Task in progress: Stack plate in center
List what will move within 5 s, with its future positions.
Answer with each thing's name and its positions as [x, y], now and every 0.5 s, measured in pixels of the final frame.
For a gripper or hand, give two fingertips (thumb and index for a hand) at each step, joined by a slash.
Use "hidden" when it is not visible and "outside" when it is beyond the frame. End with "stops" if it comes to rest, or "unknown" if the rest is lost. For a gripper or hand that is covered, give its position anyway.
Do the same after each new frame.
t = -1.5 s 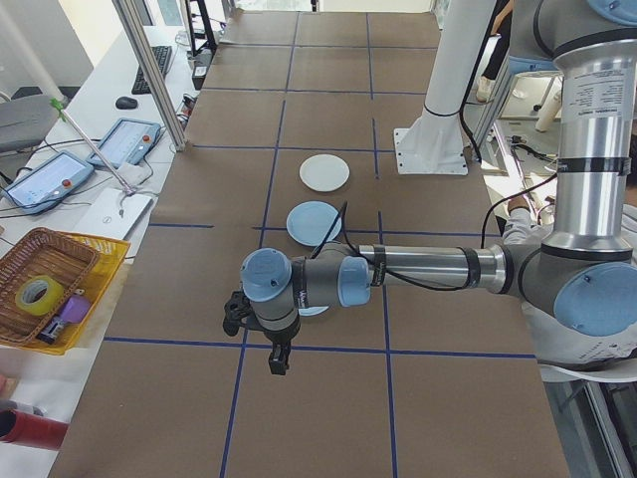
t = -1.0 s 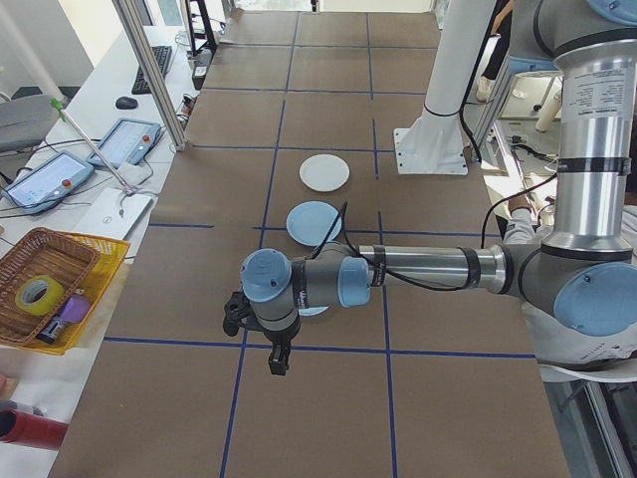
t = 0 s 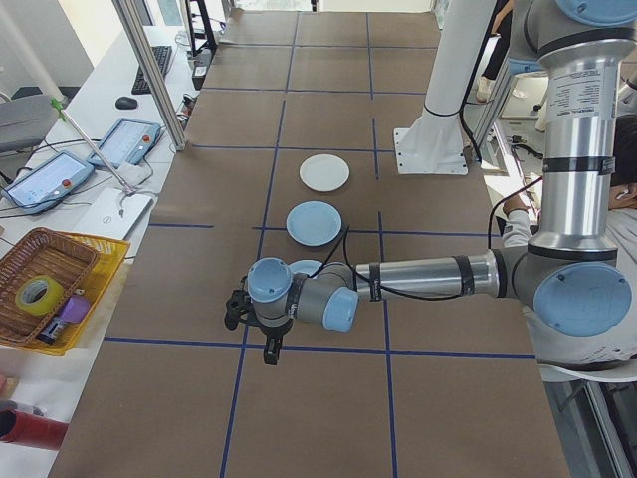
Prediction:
light blue plate: [306, 288] [306, 288] [306, 288] [306, 287] [305, 281] [304, 258] [305, 239] [310, 231] [314, 223] stops
robot gripper: [270, 364]/[272, 358] [282, 350]/[283, 344] [294, 336]/[295, 329] [298, 330]/[299, 324] [299, 322]/[300, 317] [297, 300]/[299, 295] [297, 277]/[299, 271] [300, 252]/[302, 247] [304, 226]/[306, 220] [312, 191]/[314, 185] [324, 192]/[325, 186]
person's hand: [505, 203]/[511, 196] outside outside outside outside outside outside outside outside [507, 208]/[515, 201] [512, 212]/[520, 205]

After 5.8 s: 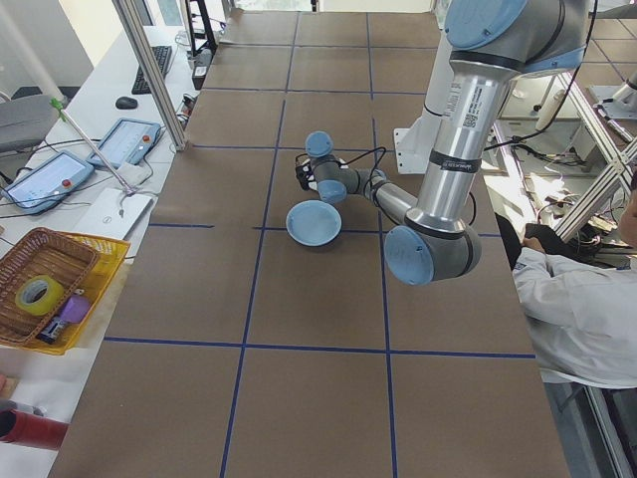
white plate: [324, 172] [325, 165] [325, 161] [318, 191] [314, 210] [314, 217] stops
robot gripper: [325, 192]/[326, 188] [323, 187]/[324, 183] [320, 187]/[321, 183] [312, 220]/[313, 216] [306, 241]/[307, 236] [303, 247]/[305, 242] [294, 268]/[296, 262] [281, 299]/[283, 293] [267, 330]/[270, 324] [265, 348]/[268, 342] [270, 354]/[273, 349]
person's hand: [523, 243]/[529, 237] [522, 243]/[528, 237] [522, 243]/[527, 237] outside outside [569, 219]/[580, 220] outside outside outside outside outside

